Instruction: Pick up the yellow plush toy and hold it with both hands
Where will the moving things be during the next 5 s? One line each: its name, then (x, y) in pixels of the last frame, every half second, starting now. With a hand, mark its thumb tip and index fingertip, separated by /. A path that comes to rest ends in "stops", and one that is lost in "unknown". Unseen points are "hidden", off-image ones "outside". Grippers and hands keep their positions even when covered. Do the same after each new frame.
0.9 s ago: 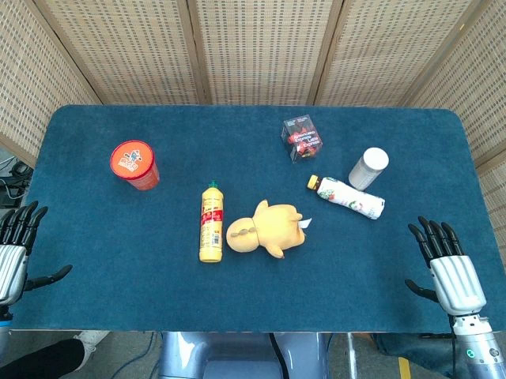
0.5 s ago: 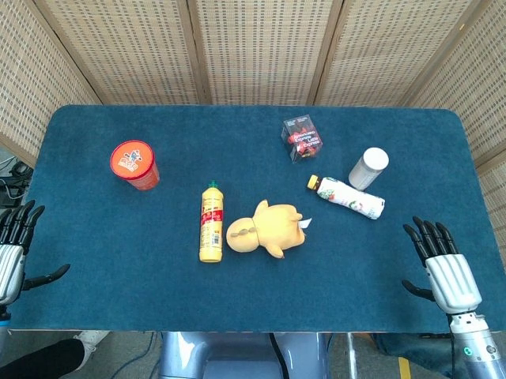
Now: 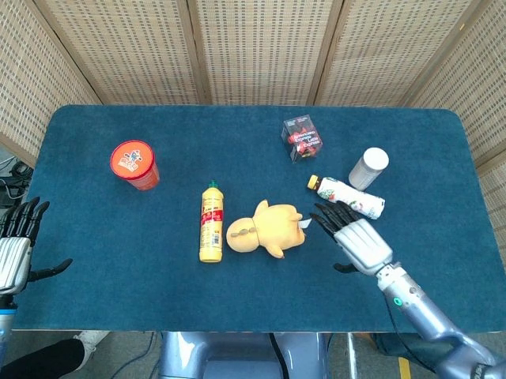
yellow plush toy: (268, 229) (268, 229) (268, 229) (262, 227) (238, 193) (210, 198) (210, 190) (209, 185) stops
left robot hand: (71, 260)/(48, 203) (74, 257)/(54, 201) (74, 257)/(53, 200) (74, 257)/(53, 200) (97, 231)/(77, 171) (148, 209)/(134, 147) (186, 215)/(172, 162) (214, 222)/(201, 175) (228, 223)/(217, 181) (233, 220)/(224, 183) (227, 219)/(224, 183)
right robot hand: (334, 266)/(311, 215) (289, 249)/(267, 205) (281, 251)/(258, 206) (278, 243)/(263, 205) (253, 216)/(247, 170) (227, 221)/(222, 177) (225, 216)/(222, 170) (224, 212)/(222, 166) (224, 211)/(222, 165) stops

